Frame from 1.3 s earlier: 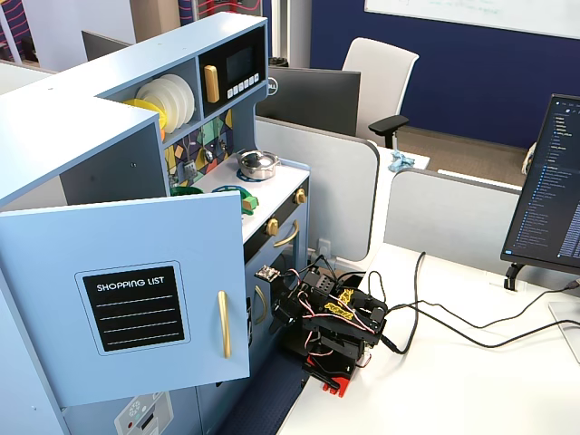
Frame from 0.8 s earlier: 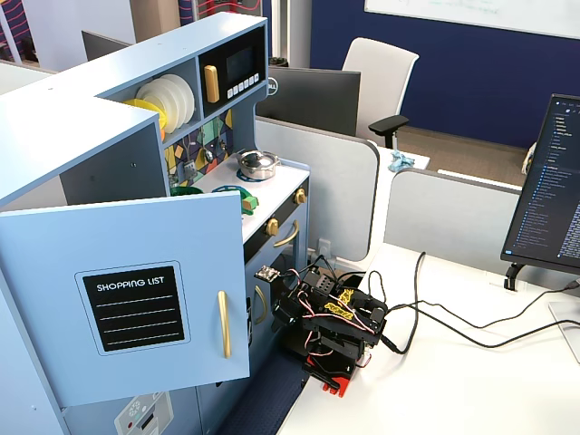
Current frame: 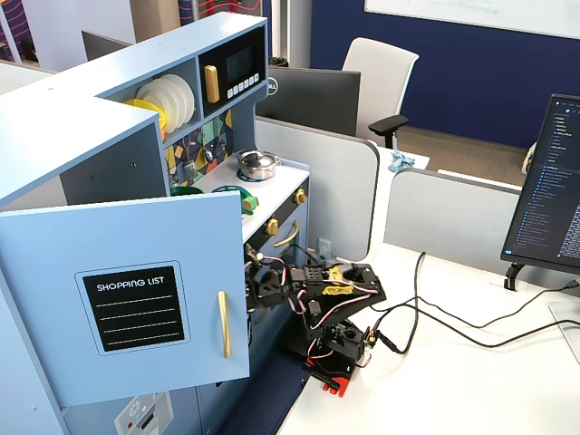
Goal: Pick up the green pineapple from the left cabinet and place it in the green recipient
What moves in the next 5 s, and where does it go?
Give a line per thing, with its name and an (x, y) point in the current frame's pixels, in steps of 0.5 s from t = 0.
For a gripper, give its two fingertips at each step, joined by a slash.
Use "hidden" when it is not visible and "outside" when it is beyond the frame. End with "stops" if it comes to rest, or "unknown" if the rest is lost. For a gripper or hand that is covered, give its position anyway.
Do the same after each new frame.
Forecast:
black robot gripper: (214, 304)/(216, 310) (191, 294)/(194, 312) (180, 295)/(184, 316) (169, 298)/(174, 319) (159, 300)/(163, 319) (151, 299)/(153, 311) (166, 285)/(168, 297) (201, 237)/(202, 248) (200, 216)/(202, 227) (188, 203)/(194, 214) (177, 191)/(185, 202)

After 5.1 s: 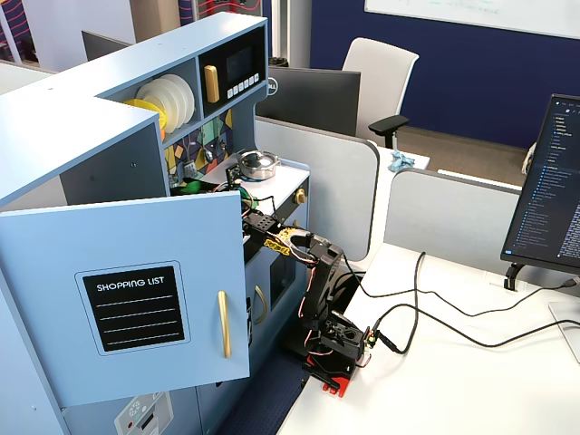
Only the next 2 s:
black robot gripper: (175, 188)/(183, 199) (198, 215)/(202, 224) (224, 250)/(226, 257) (255, 301)/(257, 305) (274, 331)/(276, 334)

